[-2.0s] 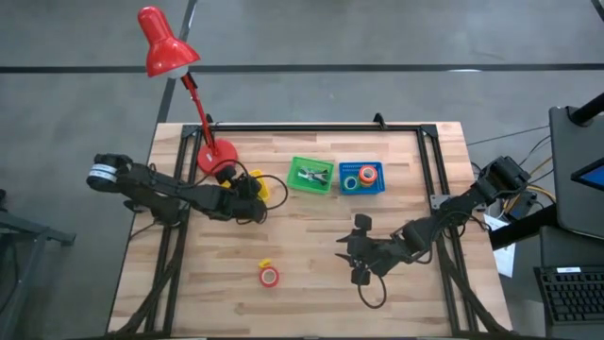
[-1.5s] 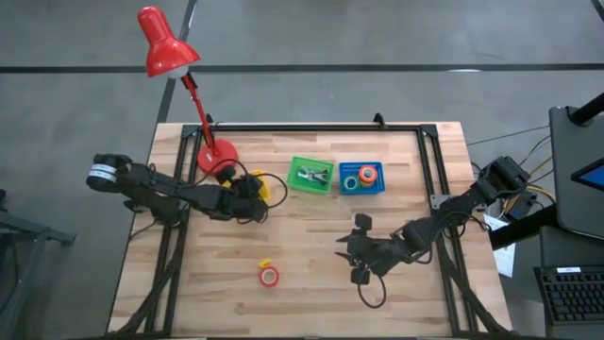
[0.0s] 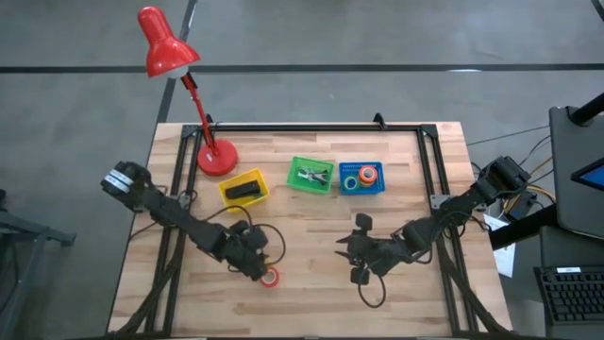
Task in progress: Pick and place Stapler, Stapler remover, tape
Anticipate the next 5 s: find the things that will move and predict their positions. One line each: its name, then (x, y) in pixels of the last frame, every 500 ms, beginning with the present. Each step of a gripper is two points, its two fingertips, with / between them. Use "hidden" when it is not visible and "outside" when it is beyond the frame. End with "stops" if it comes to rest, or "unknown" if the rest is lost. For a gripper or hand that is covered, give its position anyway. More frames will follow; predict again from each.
robot's left gripper: (265, 249)/(269, 259) (268, 260)/(271, 269) (265, 263)/(269, 272) (267, 254)/(271, 264) (269, 255)/(273, 261) (262, 262)/(269, 272) (261, 262)/(268, 273) (263, 254)/(269, 265) (265, 255)/(267, 260) (269, 232)/(272, 236) (273, 211)/(276, 215)

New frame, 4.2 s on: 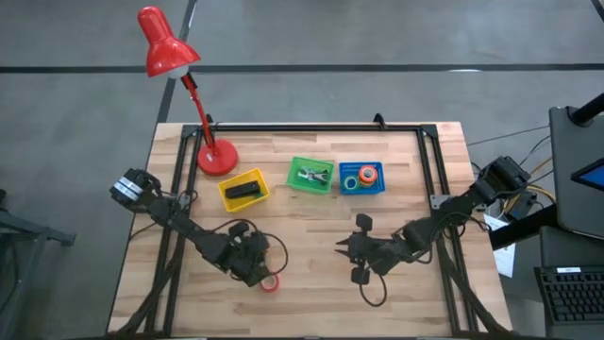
red tape roll: (269, 282) (269, 282) (269, 282) (269, 282) (269, 282) (269, 282) (270, 282) (271, 280) (282, 270) (304, 254) (310, 256)
robot's left gripper: (267, 249)/(268, 253) (272, 223)/(275, 227) (265, 199)/(267, 203) (237, 189)/(242, 192) (234, 189)/(243, 195) (263, 216)/(270, 227) (265, 259)/(269, 271) (269, 273)/(272, 282) (278, 264)/(279, 266) (303, 244)/(304, 247) (307, 244)/(308, 248)
robot's right gripper: (336, 250)/(337, 244) (336, 249)/(337, 245) (336, 249)/(337, 244) (337, 249)/(337, 245) (336, 249)/(337, 244) (336, 249)/(337, 245) (336, 249)/(336, 245) (336, 249)/(336, 245) (336, 250)/(336, 246) (332, 273)/(331, 269) (327, 278)/(323, 263)

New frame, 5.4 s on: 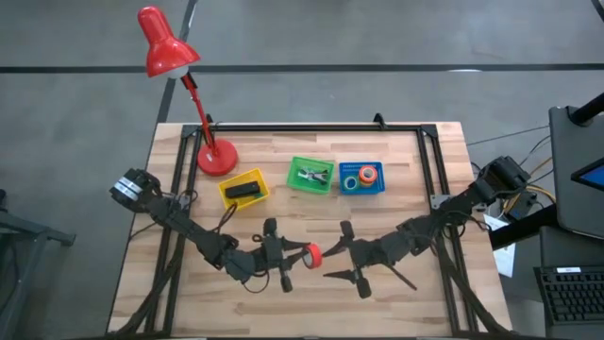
red tape roll: (312, 256) (315, 250) (317, 250) (323, 244) (338, 214) (351, 183) hidden hidden hidden hidden (351, 178)
robot's left gripper: (310, 242)/(311, 246) (312, 236)/(314, 240) (315, 235)/(317, 240) (313, 234)/(317, 246) (308, 235)/(313, 247) (308, 233)/(313, 244) (308, 233)/(312, 244) (307, 232)/(312, 244) (307, 232)/(312, 244) (307, 231)/(312, 243) (300, 227)/(306, 237)
robot's right gripper: (324, 275)/(320, 258) (321, 269)/(318, 254) (319, 263)/(318, 257) (321, 255)/(320, 253) (341, 226)/(342, 224) (348, 187)/(349, 186) (349, 185)/(350, 184) (353, 183)/(354, 182) (352, 186)/(353, 184) (348, 185)/(352, 178) (344, 197)/(348, 190)

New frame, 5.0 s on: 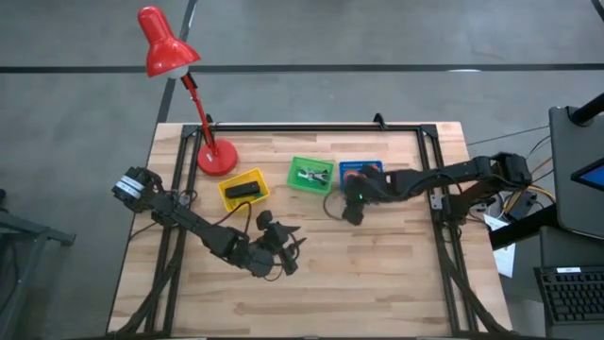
robot's left gripper: (300, 227)/(306, 237) (311, 228)/(311, 229) (304, 228)/(304, 229) (279, 215)/(279, 217) (259, 224)/(259, 225) (249, 217)/(249, 218) (239, 211)/(239, 213) (238, 204)/(238, 205) stops
robot's right gripper: (344, 197)/(348, 190) (327, 233)/(327, 233) (339, 243)/(339, 243) (362, 235)/(362, 235) (377, 232)/(377, 232) (386, 228)/(386, 228) (387, 226)/(387, 226) stops

